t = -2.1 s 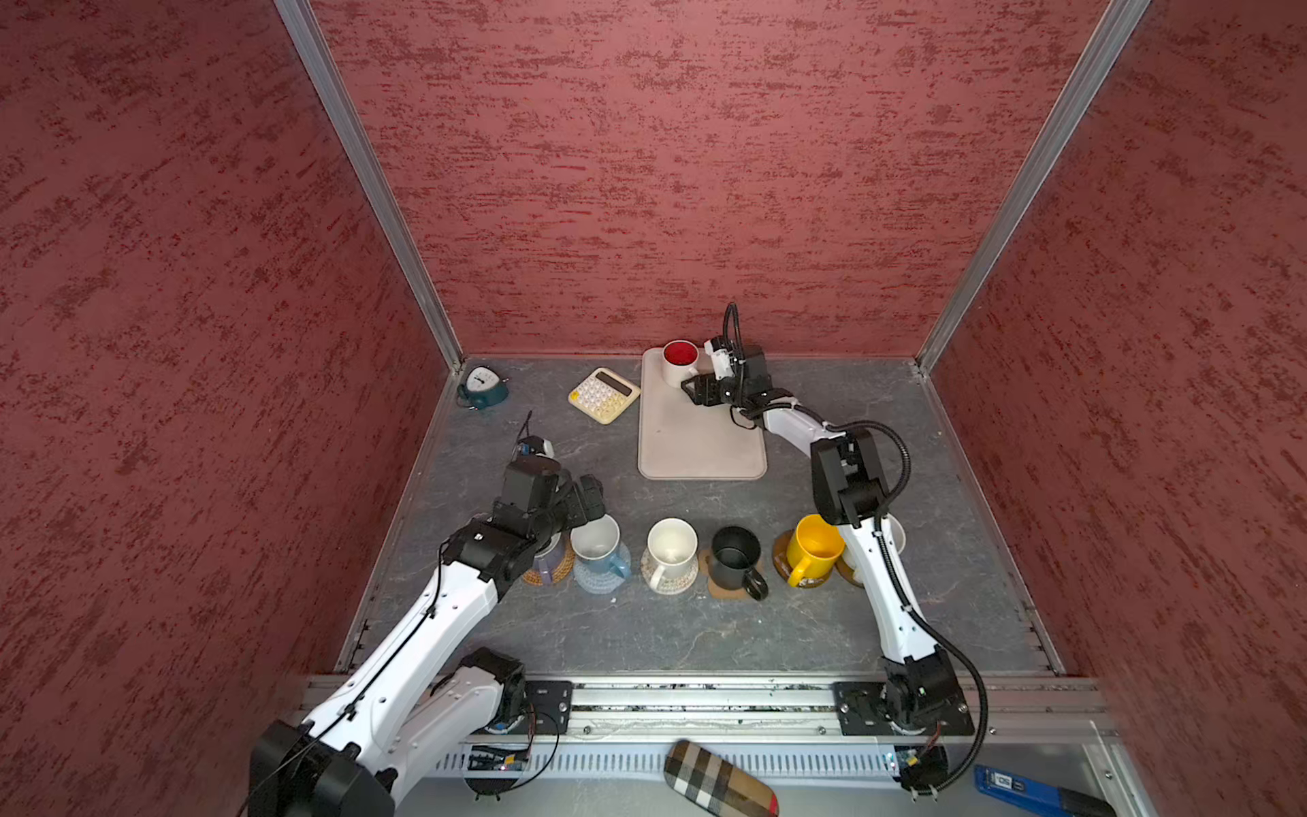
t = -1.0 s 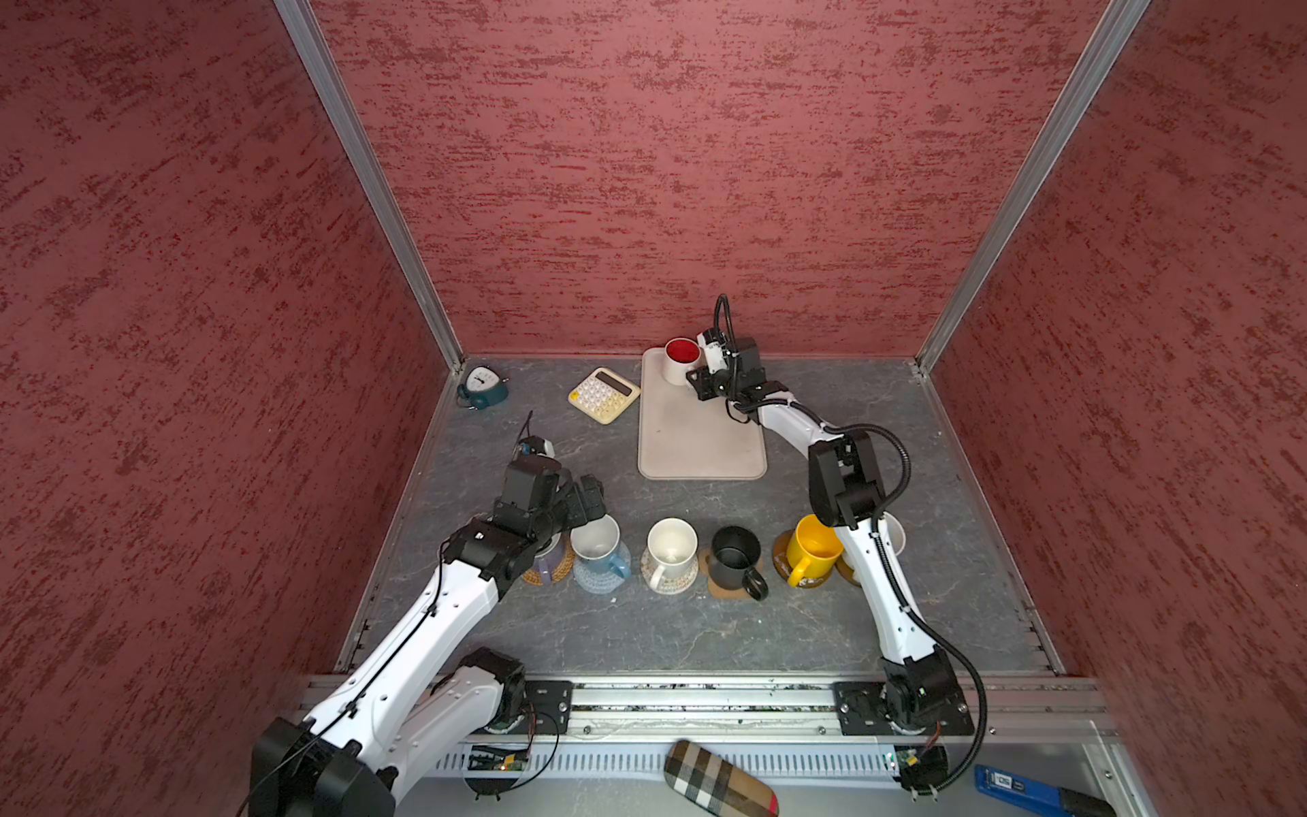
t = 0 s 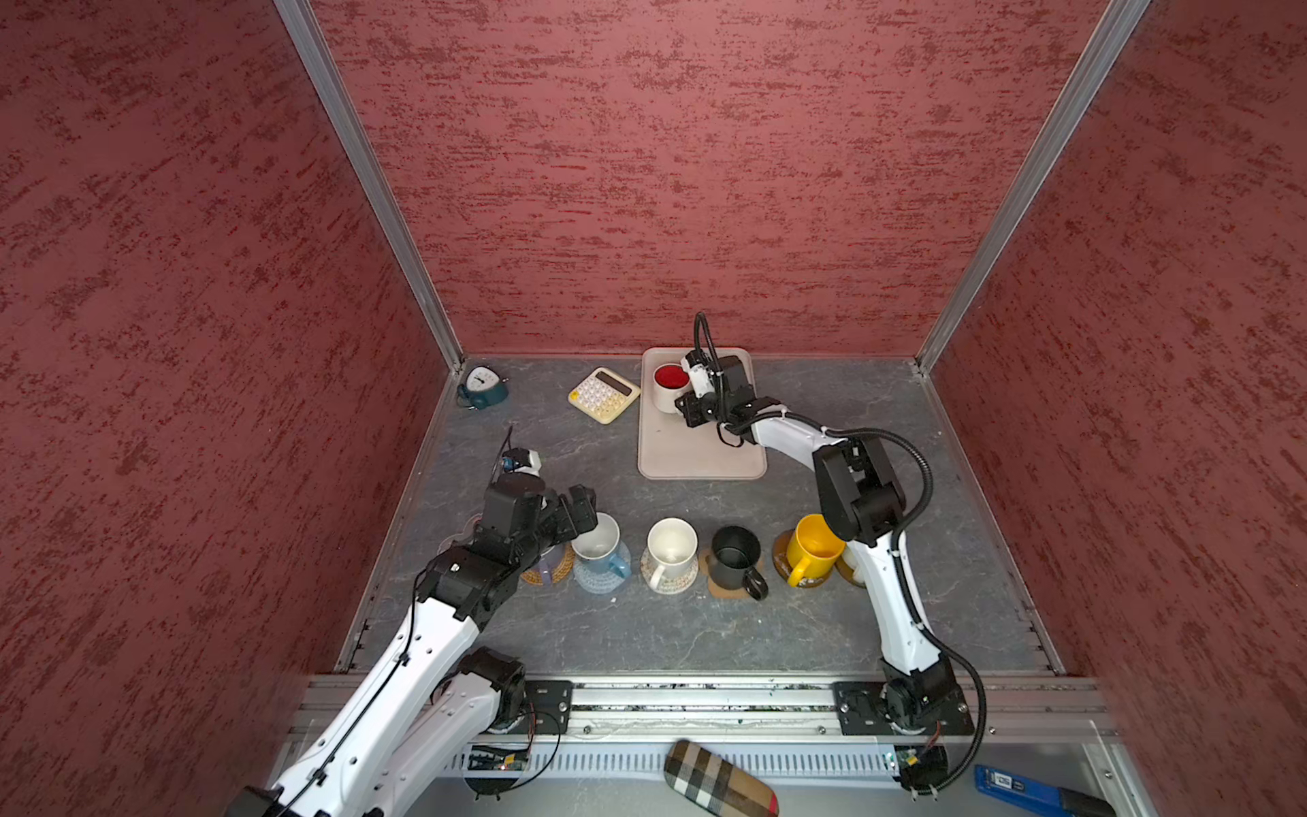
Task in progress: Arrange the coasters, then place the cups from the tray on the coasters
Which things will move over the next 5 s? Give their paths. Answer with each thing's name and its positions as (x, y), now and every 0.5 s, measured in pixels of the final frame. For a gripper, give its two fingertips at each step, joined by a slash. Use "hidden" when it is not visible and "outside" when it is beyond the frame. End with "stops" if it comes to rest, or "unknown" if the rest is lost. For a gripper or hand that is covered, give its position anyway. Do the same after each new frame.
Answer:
white mug with red interior: (672, 388) (672, 408) stops
robot's left gripper: (545, 510)/(594, 494) (543, 524)/(591, 509) (537, 528)/(587, 512) (536, 518)/(588, 505) (562, 482)/(614, 479) (592, 458)/(641, 458) (620, 443)/(662, 446) (630, 438)/(666, 440) (639, 434)/(665, 436) (645, 434)/(662, 436) (654, 435)/(660, 435)
robot's right gripper: (679, 401)/(685, 399) (676, 425)/(684, 423) (662, 431)/(677, 427) (645, 440)/(660, 437) (671, 420)/(694, 417) (746, 398)/(769, 406) (759, 395)/(785, 404) stops

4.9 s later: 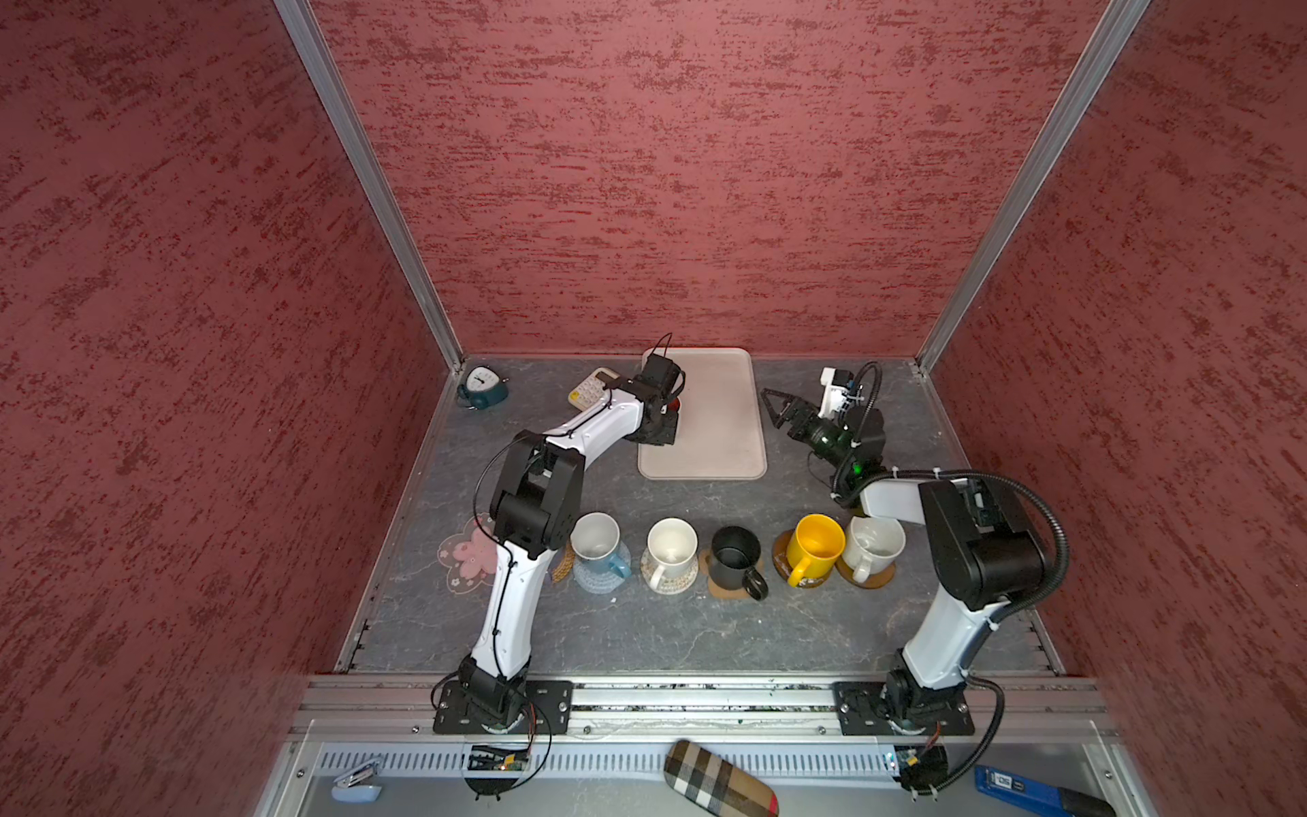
robot's left gripper: (654, 434)/(660, 435) (652, 435)/(658, 436) (644, 416)/(650, 417) (597, 439)/(605, 439) (513, 484)/(522, 482) (468, 526)/(475, 522) (469, 543)/(476, 538) (475, 563)/(482, 557) (485, 561)/(491, 556) stops
robot's right gripper: (766, 390)/(786, 400) (764, 391)/(784, 401) (761, 383)/(784, 390) (743, 381)/(773, 382) (724, 390)/(757, 388) (725, 392)/(758, 390) (725, 396)/(759, 393) (726, 397)/(759, 396) (727, 401)/(761, 400) stops

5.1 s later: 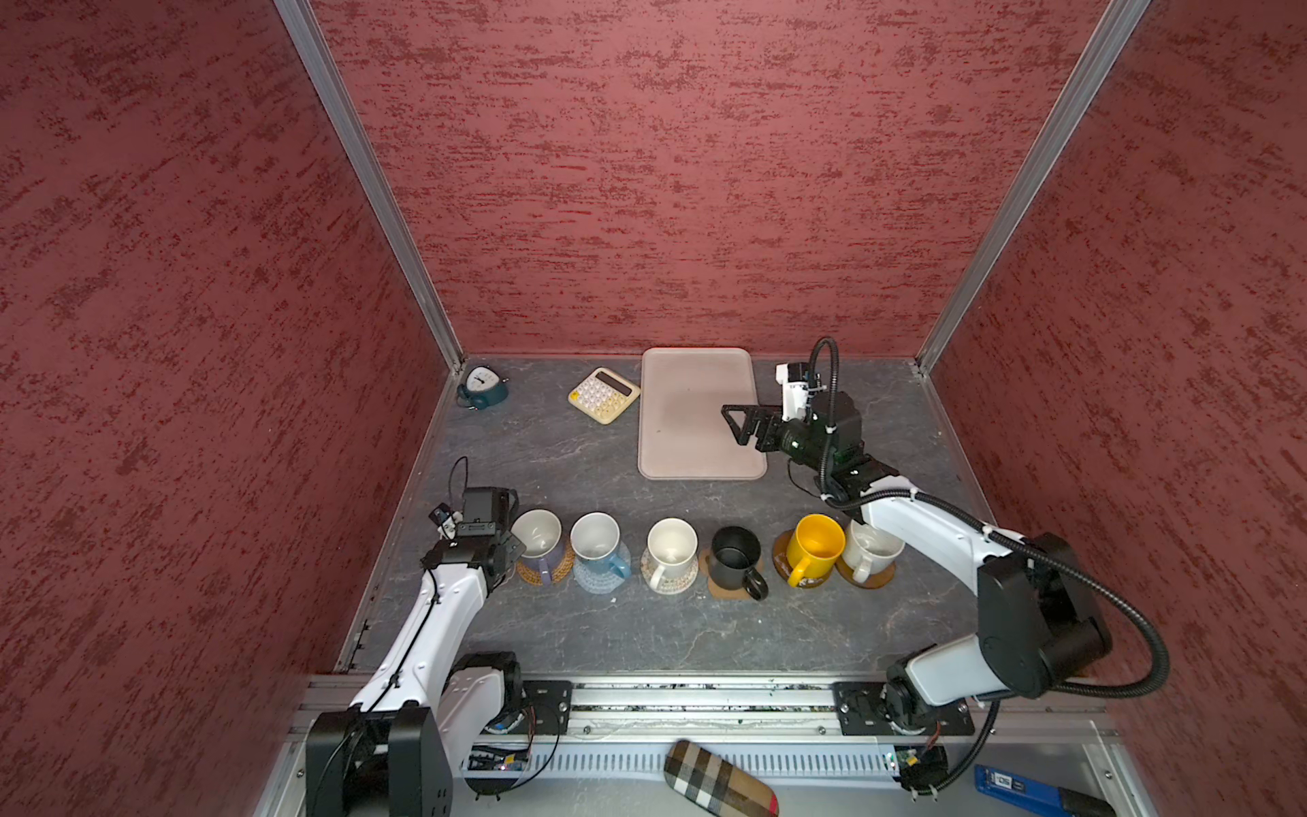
robot's left gripper: (489, 562)/(495, 556) (481, 564)/(499, 545) (471, 547)/(490, 527) (451, 517)/(497, 477) (467, 474)/(516, 445) (501, 440)/(549, 425) (518, 433)/(563, 424) (514, 434)/(558, 427) (513, 439)/(556, 433) (519, 451)/(562, 448) (525, 455)/(568, 456)
robot's right gripper: (723, 409)/(758, 409) (723, 409)/(758, 409) (723, 408)/(757, 408) (725, 402)/(761, 400) (741, 382)/(786, 374) (777, 406)/(830, 399) (843, 411)/(896, 417) (855, 420)/(905, 431) (856, 421)/(903, 432) (875, 404)/(926, 418) (868, 427)/(918, 440)

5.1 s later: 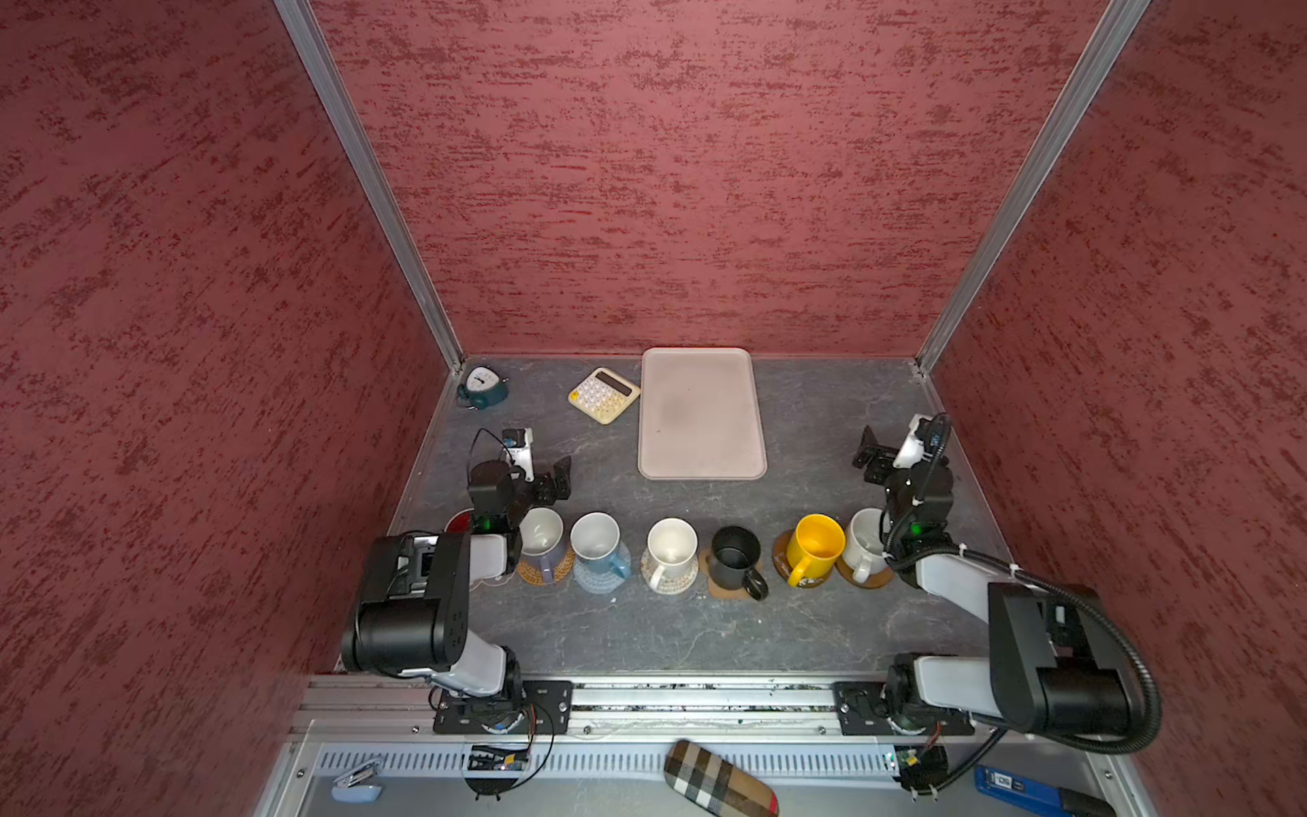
robot's right gripper: (868, 428)/(919, 441) (864, 450)/(914, 462) (861, 452)/(911, 462) stops

